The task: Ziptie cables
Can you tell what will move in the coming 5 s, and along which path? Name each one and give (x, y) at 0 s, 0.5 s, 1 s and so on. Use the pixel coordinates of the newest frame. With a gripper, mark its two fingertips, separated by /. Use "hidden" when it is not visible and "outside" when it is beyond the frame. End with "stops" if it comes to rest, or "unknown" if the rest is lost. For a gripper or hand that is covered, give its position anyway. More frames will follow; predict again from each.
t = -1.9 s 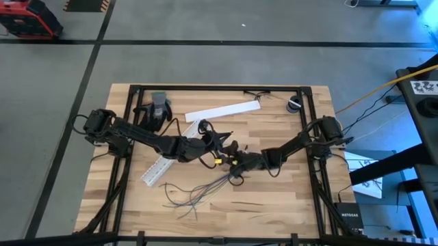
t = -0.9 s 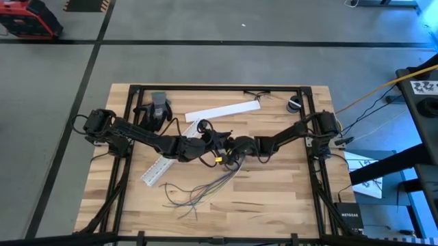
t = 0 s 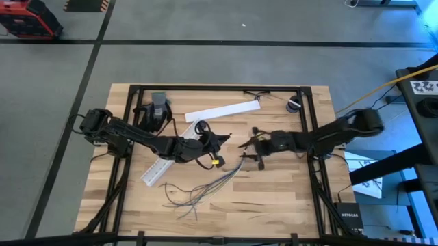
black zip tie: (220, 150) (228, 162) (226, 161) (224, 161) (223, 162) (223, 162) (224, 163) (226, 164) (228, 164) (230, 162) (231, 161)
robot's left gripper: (230, 136)/(230, 136) (234, 141)/(234, 141) (235, 142)/(235, 142) (232, 139)/(232, 139) (232, 140)/(232, 140) (232, 140)/(232, 140) (232, 141)/(232, 141) (232, 149)/(232, 149) stops
robot's right gripper: (239, 155)/(238, 148) (241, 158)/(239, 147) (242, 171)/(238, 159) (240, 171)/(235, 159) (226, 170)/(221, 164) (220, 172)/(215, 169) (219, 179)/(219, 178) (224, 186)/(224, 186) (230, 183)/(230, 183) (240, 171)/(240, 171) (239, 171)/(239, 171)

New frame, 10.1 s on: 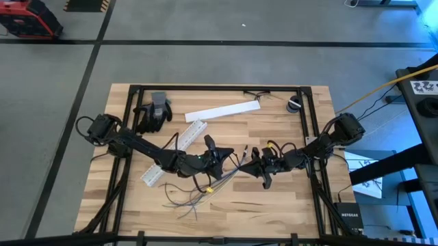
black zip tie: (232, 159) (230, 159) (230, 158) (229, 161) (228, 164) stops
robot's left gripper: (233, 150)/(233, 150) (233, 149)/(233, 149) (231, 146)/(231, 146) (233, 153)/(233, 153) (230, 156)/(230, 156) (225, 156)/(225, 156) (226, 159)/(226, 159) (226, 161)/(226, 161) (227, 159)/(227, 159) (227, 157)/(227, 161) (228, 154)/(229, 159)
robot's right gripper: (239, 168)/(239, 168) (234, 167)/(234, 167) (234, 167)/(234, 167) (234, 173)/(234, 173) (234, 177)/(234, 177) (233, 175)/(233, 175) (232, 170)/(232, 170) stops

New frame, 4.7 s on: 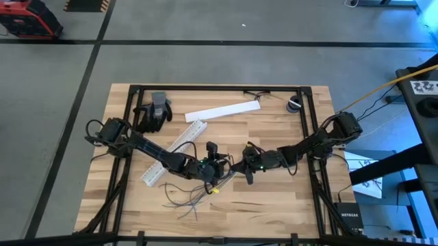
robot's left gripper: (227, 156)/(227, 161) (230, 157)/(231, 161) (231, 162)/(231, 162) (230, 163)/(230, 163) (232, 166)/(232, 166) stops
robot's right gripper: (230, 168)/(230, 168) (230, 168)/(230, 168) (230, 168)/(230, 168) (229, 168)/(229, 168) (230, 168)/(230, 168) (231, 174)/(231, 170) (239, 162)/(239, 154) (230, 168)/(230, 162) (227, 167)/(227, 167) (230, 158)/(230, 158) (230, 152)/(230, 152)

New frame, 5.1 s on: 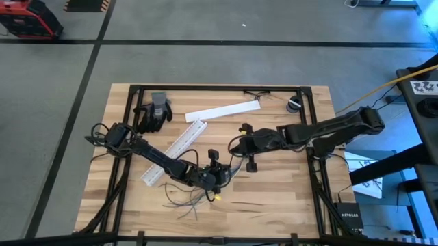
black zip tie: (231, 164) (233, 160) (235, 157) (235, 151) (232, 139) (238, 139) (240, 139) (244, 143) (250, 142) (257, 137) (260, 136)
robot's left gripper: (230, 168)/(230, 168) (229, 167)/(229, 167) (229, 167)/(229, 167) (229, 167)/(229, 167) (238, 161)/(238, 161) (240, 160)/(240, 160) (241, 161)/(241, 161) (241, 161)/(241, 161) (236, 157)/(237, 162) (242, 150)/(245, 158) (242, 155)/(244, 161)
robot's right gripper: (230, 150)/(230, 150) (239, 140)/(239, 140) (242, 138)/(242, 138) (253, 136)/(254, 130) (257, 154)/(257, 147) (248, 157)/(248, 150) (235, 165)/(234, 159) (237, 162)/(237, 162) (248, 153)/(248, 153) (252, 147)/(252, 147) (252, 147)/(252, 147)

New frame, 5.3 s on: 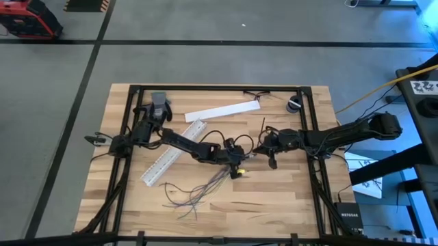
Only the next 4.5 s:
black zip tie: (260, 138) (258, 142) (256, 145) (254, 146) (253, 148) (255, 151) (255, 153) (255, 156) (247, 157) (242, 159)
robot's left gripper: (242, 159)/(242, 160) (237, 165)/(237, 165) (240, 164)/(240, 164) (242, 165)/(242, 165) (242, 167)/(242, 168) (240, 167)/(240, 167) (242, 170)/(242, 170) (242, 170)/(242, 170) (245, 168)/(245, 168) (244, 166)/(244, 170)
robot's right gripper: (253, 151)/(253, 151) (255, 160)/(255, 160) (253, 164)/(253, 164) (251, 162)/(251, 162) (252, 161)/(252, 161) (251, 162)/(251, 162) (251, 163)/(251, 163) (251, 165)/(251, 165) (245, 171)/(245, 171) (242, 172)/(242, 172)

